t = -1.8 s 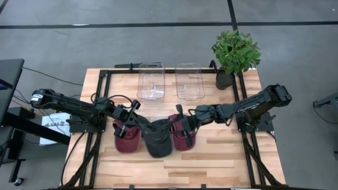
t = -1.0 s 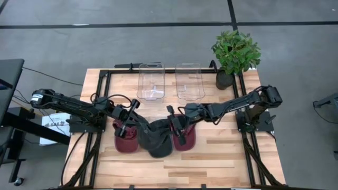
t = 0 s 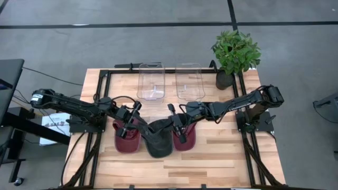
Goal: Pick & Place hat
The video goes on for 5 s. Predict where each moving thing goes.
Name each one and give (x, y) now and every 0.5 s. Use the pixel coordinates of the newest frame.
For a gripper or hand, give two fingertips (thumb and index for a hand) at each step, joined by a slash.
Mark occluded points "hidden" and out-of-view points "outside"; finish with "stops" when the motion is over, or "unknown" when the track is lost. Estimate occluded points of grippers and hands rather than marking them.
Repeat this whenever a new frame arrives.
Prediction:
black baseball cap: (156, 135) (158, 136) (159, 137) (161, 139) (163, 141) (166, 145) stops
robot's left gripper: (147, 124)/(145, 129) (146, 129)/(143, 133) (148, 124)/(145, 128) (150, 120)/(148, 124) (153, 125)/(151, 129) (153, 125)/(151, 128) (154, 126)/(151, 130) (155, 123)/(153, 127) (158, 126)/(156, 129) (154, 133)/(151, 136) (149, 143)/(145, 146)
robot's right gripper: (160, 130)/(160, 130) (160, 130)/(160, 130) (162, 134)/(162, 134) (167, 143)/(167, 143) (168, 144)/(168, 144) (170, 146)/(170, 146) (168, 143)/(168, 143) (169, 146)/(169, 146) (168, 143)/(168, 143) (168, 141)/(168, 141) (170, 143)/(170, 143)

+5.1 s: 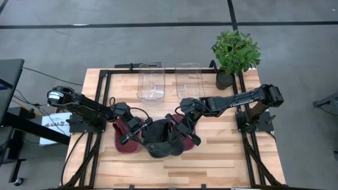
black baseball cap: (166, 146) (168, 148) (169, 146) (169, 145) (169, 145) (168, 144) (167, 143) (166, 143) (161, 145) (154, 133) (149, 111)
robot's left gripper: (149, 144)/(145, 146) (147, 146)/(144, 149) (153, 139)/(150, 142) (156, 133)/(153, 136) (156, 133)/(154, 136) (156, 133)/(154, 136) (156, 133)/(154, 136) (152, 139)/(152, 139) (149, 142)/(149, 142) (140, 136)/(140, 136) (136, 108)/(136, 108)
robot's right gripper: (171, 144)/(171, 144) (172, 146)/(172, 146) (169, 142)/(169, 142) (170, 143)/(170, 143) (170, 144)/(170, 144) (169, 141)/(169, 141) (168, 137)/(168, 137) (170, 140)/(170, 140) (174, 144)/(170, 140) (182, 135)/(179, 132) (186, 138)/(184, 134)

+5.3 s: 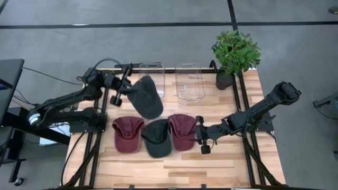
black baseball cap: (145, 98) (147, 83) (148, 68) (149, 68) (149, 69) (151, 70) (151, 70) (151, 70) (151, 71) (151, 73) (151, 74)
hand on the left: outside outside (123, 182)/(126, 168) (121, 183)/(125, 171) (120, 185)/(124, 174) (120, 186)/(124, 176) (117, 186)/(122, 175) (115, 185)/(119, 174) (114, 186)/(118, 175) (115, 186)/(118, 177) (111, 189)/(115, 183)
robot's left gripper: (138, 89)/(138, 89) (146, 68)/(146, 68) (146, 59)/(146, 59) (148, 60)/(148, 60) (148, 60)/(148, 60) (149, 60)/(147, 62) (147, 62)/(146, 63) (147, 60)/(145, 62) (144, 54)/(142, 57) (146, 54)/(144, 58) (143, 64)/(140, 70)
robot's right gripper: (188, 140)/(188, 135) (190, 132)/(190, 128) (191, 123)/(191, 119) (191, 121)/(191, 116) (191, 123)/(191, 118) (191, 123)/(191, 119) (191, 123)/(191, 119) stops

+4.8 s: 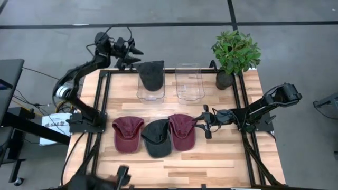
robot's left gripper: (144, 55)/(141, 61) (148, 73)/(148, 79) (155, 100)/(154, 106) (151, 117)/(152, 124) (147, 125)/(149, 131) (150, 126)/(151, 133) stops
robot's right gripper: (192, 125)/(192, 121) (192, 124)/(192, 120) (195, 125)/(195, 121) (198, 132)/(198, 127) (203, 137)/(204, 133) (204, 137)/(205, 134) (198, 137)/(199, 135) (196, 140)/(197, 138) (196, 140)/(197, 138) (195, 139)/(197, 137) (193, 139)/(195, 136)

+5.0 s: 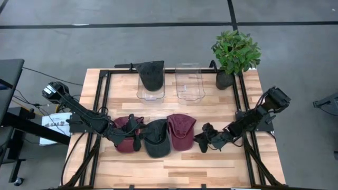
black baseball cap: (156, 138) (156, 138) (156, 138) (156, 138) (156, 138) (156, 138) (156, 138) (157, 138) (159, 138) (162, 143) (161, 144)
robot's left gripper: (150, 126)/(152, 133) (150, 128)/(152, 134) (150, 128)/(152, 134) (151, 133)/(152, 139) (149, 148)/(147, 155) (146, 145)/(144, 152) (145, 141)/(143, 147) (149, 141)/(146, 146) (151, 147)/(150, 149) (151, 151)/(150, 151) (148, 149)/(148, 149)
robot's right gripper: (193, 139)/(195, 136) (195, 134)/(196, 131) (194, 131)/(196, 128) (193, 145)/(193, 141) (194, 150)/(194, 146) stops

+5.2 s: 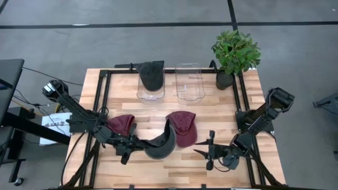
black baseball cap: (160, 143) (160, 144) (160, 144) (160, 148) stops
robot's right gripper: (194, 149)/(194, 144) (187, 137)/(188, 133) (169, 140)/(169, 135) (172, 143)/(170, 139) (170, 146)/(168, 142) (172, 145)/(169, 140) (173, 150)/(170, 146) (171, 149)/(168, 145) (171, 148)/(169, 144) (169, 146)/(167, 142) (172, 150)/(169, 146)

